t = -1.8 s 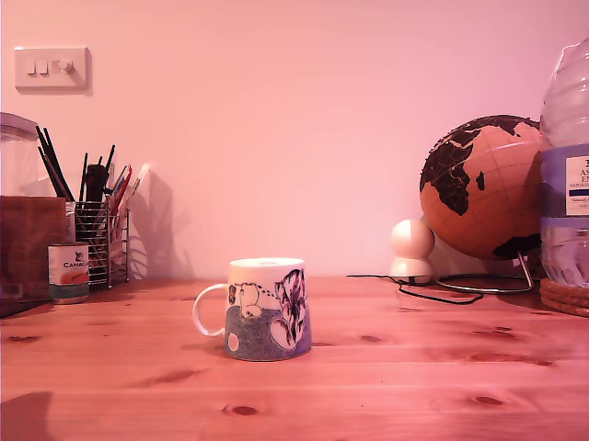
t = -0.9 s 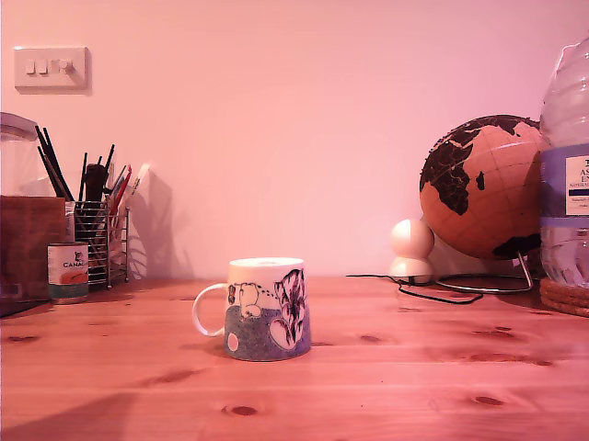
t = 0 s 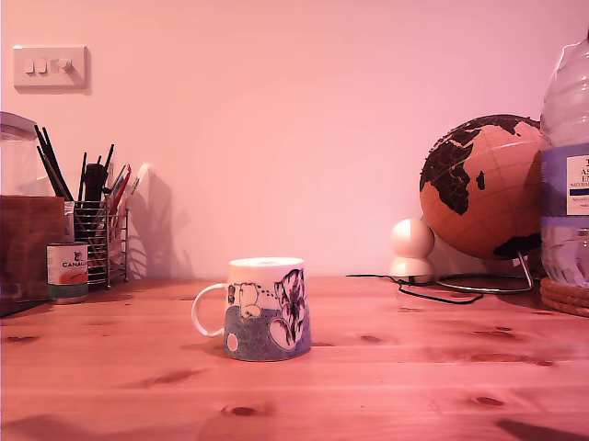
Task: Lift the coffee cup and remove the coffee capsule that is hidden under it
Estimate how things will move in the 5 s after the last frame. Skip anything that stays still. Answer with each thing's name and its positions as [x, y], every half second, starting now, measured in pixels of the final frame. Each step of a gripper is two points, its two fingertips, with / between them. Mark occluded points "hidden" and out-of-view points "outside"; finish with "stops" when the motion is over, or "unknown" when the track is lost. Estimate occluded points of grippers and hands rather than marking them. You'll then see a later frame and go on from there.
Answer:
illustrated white and blue mug: [262, 310] [262, 310] [262, 310] [262, 310] [262, 310] [263, 309] [263, 309] [265, 309] [269, 309] [273, 309] [267, 296]
robot's left gripper: outside [80, 131]/[80, 131] [142, 192]/[142, 191] [191, 259]/[195, 261] [212, 296]/[217, 301] [223, 305]/[227, 312] [224, 304]/[228, 311] [227, 305]/[229, 307] [232, 303]/[233, 305] [236, 304]/[237, 306] [238, 275]/[239, 277]
robot's right gripper: [587, 32]/outside [546, 61]/[547, 63] [513, 120]/[516, 125] [480, 175]/[484, 179] [434, 158]/[437, 162] [410, 224]/[418, 228] [408, 260]/[417, 265] [397, 271]/[405, 275] [401, 273]/[409, 278] [408, 341]/[420, 345] [393, 337]/[407, 340]

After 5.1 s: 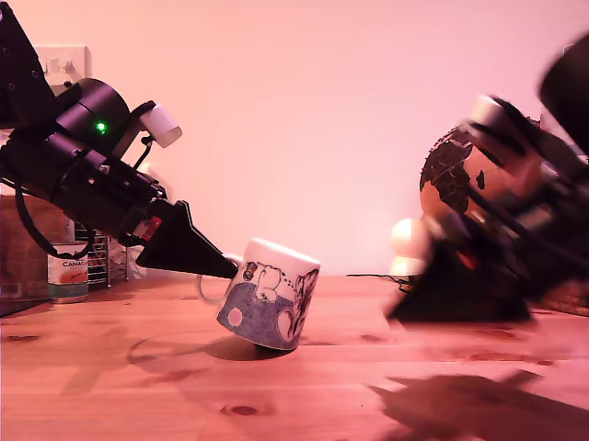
illustrated white and blue mug: [265, 293] [273, 276] [281, 258] [285, 238] [280, 232] [272, 230] [267, 229] [267, 228] [266, 227] [260, 228] [251, 230]
black coffee capsule: [264, 324] [264, 324] [264, 324] [264, 324] [262, 324] [259, 324] [256, 323] [253, 321] [250, 319] stops
robot's left gripper: [238, 272]/[239, 274] [260, 240]/[262, 241] [271, 217]/[273, 216] [274, 197]/[277, 196] [264, 196]/[266, 196] [256, 196]/[258, 196] [255, 196]/[258, 195] [256, 193]/[259, 193] [256, 193]/[259, 193] [246, 193]/[248, 193] [240, 193]/[243, 193]
robot's right gripper: [384, 322]/[398, 326] [354, 317]/[368, 321] [325, 306]/[342, 310] [284, 297]/[302, 300] [283, 299]/[306, 301] [255, 331]/[280, 331] [240, 319]/[264, 319] [244, 337]/[269, 334] [231, 334]/[256, 332] [221, 322]/[243, 320] [221, 322]/[243, 321]

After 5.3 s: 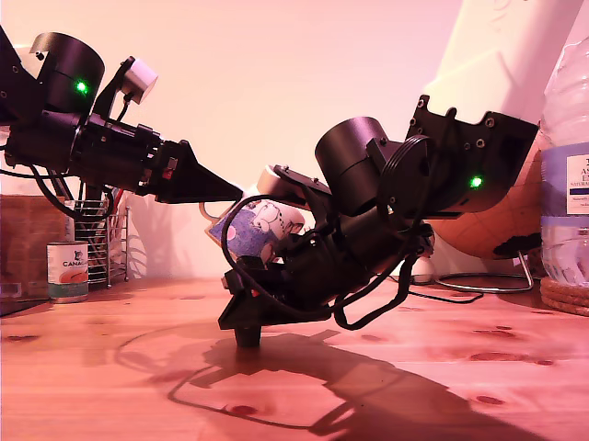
illustrated white and blue mug: [251, 230] [251, 230] [251, 230] [251, 230] [251, 230] [251, 230] [252, 230] [257, 230] [262, 230] [268, 234] [283, 244]
black coffee capsule: [248, 322] [279, 317] [291, 290] [364, 307] [443, 295] [481, 299] [486, 318] [478, 331] [468, 334] stops
robot's left gripper: [240, 193]/[243, 193] [240, 194]/[243, 193] [240, 194]/[242, 194] [240, 194]/[242, 194] [239, 195]/[242, 194] [240, 195]/[242, 194] [240, 195]/[242, 194] [250, 194]/[252, 193] [250, 194]/[253, 193] [249, 198]/[252, 197] [273, 199]/[276, 198]
robot's right gripper: [223, 326]/[246, 324] [253, 322]/[275, 320] [271, 299]/[292, 299] [332, 295]/[353, 295] [418, 301]/[444, 302] [456, 298]/[484, 297] [457, 328]/[485, 328] [445, 335]/[473, 336] [436, 341]/[470, 342] [430, 285]/[465, 287] [442, 251]/[478, 254]

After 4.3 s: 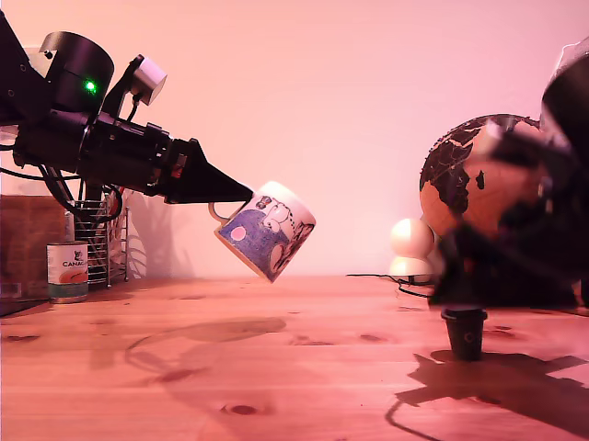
illustrated white and blue mug: [262, 230] [277, 240] [291, 249] [307, 259] [321, 286] [327, 289] [326, 302] [309, 304] stops
robot's left gripper: [250, 194]/[253, 193] [261, 201]/[263, 200] [282, 196]/[285, 195] [293, 218]/[295, 217] [301, 251]/[304, 249] [297, 281]/[300, 280] [289, 315]/[292, 315] [271, 318]/[274, 319] [266, 341]/[275, 343] [256, 332]/[277, 340] [241, 245]/[260, 245]
robot's right gripper: [429, 308]/[464, 310] [435, 251]/[470, 254] [449, 255]/[485, 256] [449, 250]/[485, 251] [451, 256]/[487, 257] [449, 256]/[485, 257] [447, 255]/[483, 258] [446, 255]/[482, 258] [446, 255]/[482, 258] [442, 254]/[478, 258] [439, 253]/[470, 257]

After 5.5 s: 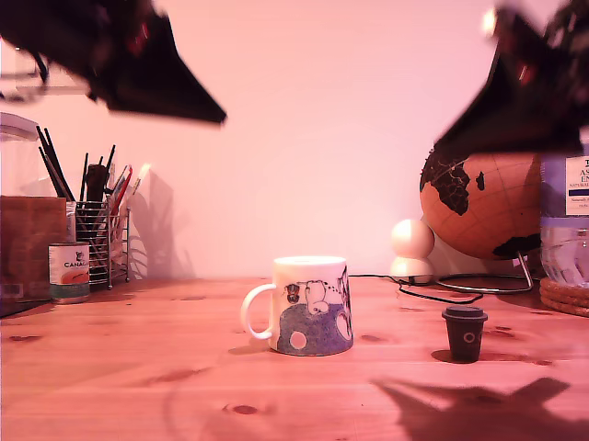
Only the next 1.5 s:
robot's left gripper: [226, 109]/[226, 109] [240, 23]/[241, 23] [243, 26]/[243, 25] [242, 27]/[243, 27]
robot's right gripper: [431, 139]/[433, 139] outside outside [433, 12]/[434, 13]

